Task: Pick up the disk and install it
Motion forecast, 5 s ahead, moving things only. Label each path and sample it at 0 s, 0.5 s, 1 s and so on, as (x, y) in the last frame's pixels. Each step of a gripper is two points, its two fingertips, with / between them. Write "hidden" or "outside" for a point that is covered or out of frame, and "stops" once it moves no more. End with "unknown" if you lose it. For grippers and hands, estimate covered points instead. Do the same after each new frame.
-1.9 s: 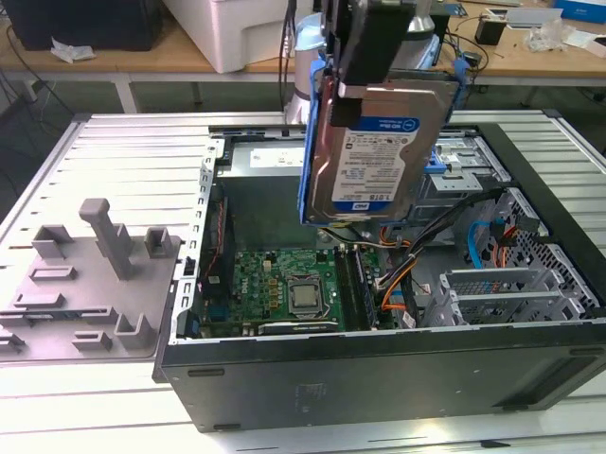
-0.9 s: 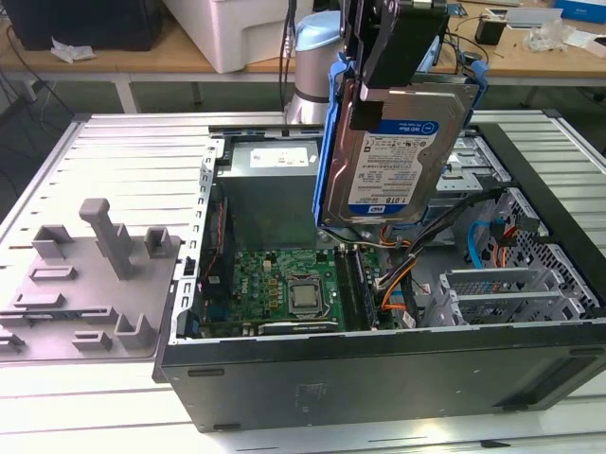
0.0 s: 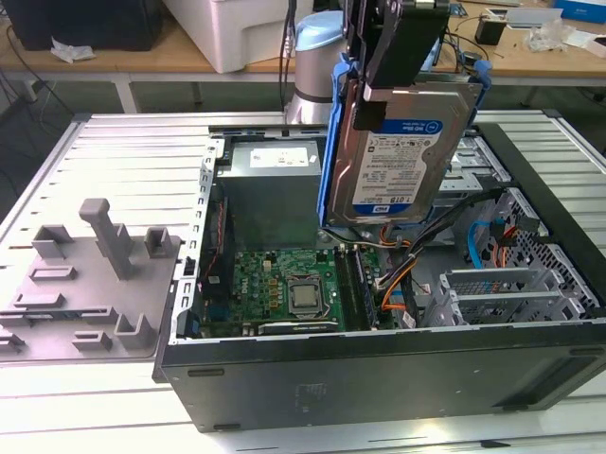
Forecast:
hard disk in blue caddy: (398, 149) (404, 149) (407, 149) (408, 149) (414, 150) (420, 152) (433, 154) (450, 156) (468, 158) (485, 159) (506, 163)
gripper: (358, 109)/(366, 127) (364, 109)/(372, 127) (367, 109)/(375, 127) (367, 110)/(375, 127) (369, 111)/(376, 129) (375, 113)/(383, 131) (389, 113)/(398, 132) (407, 114)/(416, 132) (429, 115)/(440, 134) (446, 117)/(459, 136) (472, 121)/(487, 140)

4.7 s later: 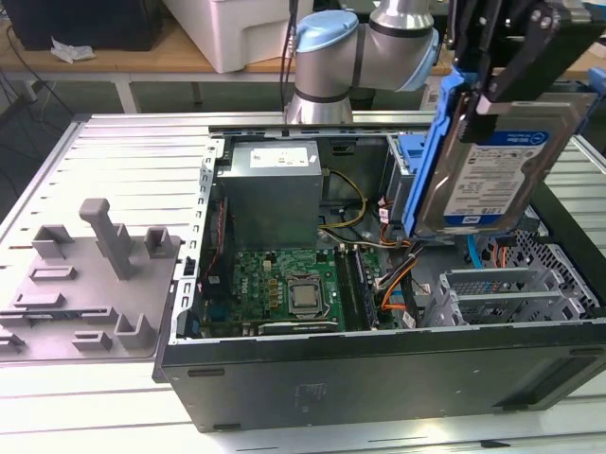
hard disk in blue caddy: (492, 160) (515, 166) (534, 172) (547, 179) (552, 182) (555, 184) stops
gripper: (458, 119)/(472, 137) (486, 124)/(501, 143) (501, 131)/(517, 151) (514, 136)/(531, 157) (520, 139)/(537, 159) (522, 142)/(540, 163) (523, 144)/(539, 165) stops

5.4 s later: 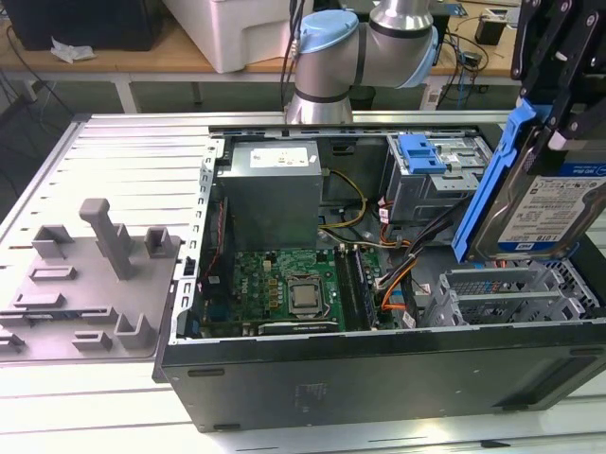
hard disk in blue caddy: (554, 188) (553, 189) (553, 191) (552, 193) (552, 196) (551, 198) (551, 200) (551, 201) (552, 203) (552, 205) (551, 208)
gripper: (520, 147)/(537, 168) (519, 148)/(537, 169) (519, 149)/(536, 170) (518, 151)/(535, 172) (517, 154)/(535, 175) (517, 155)/(535, 177) (517, 159)/(535, 180) (519, 161)/(536, 182) (519, 162)/(536, 184) (518, 164)/(535, 186) (517, 167)/(534, 189)

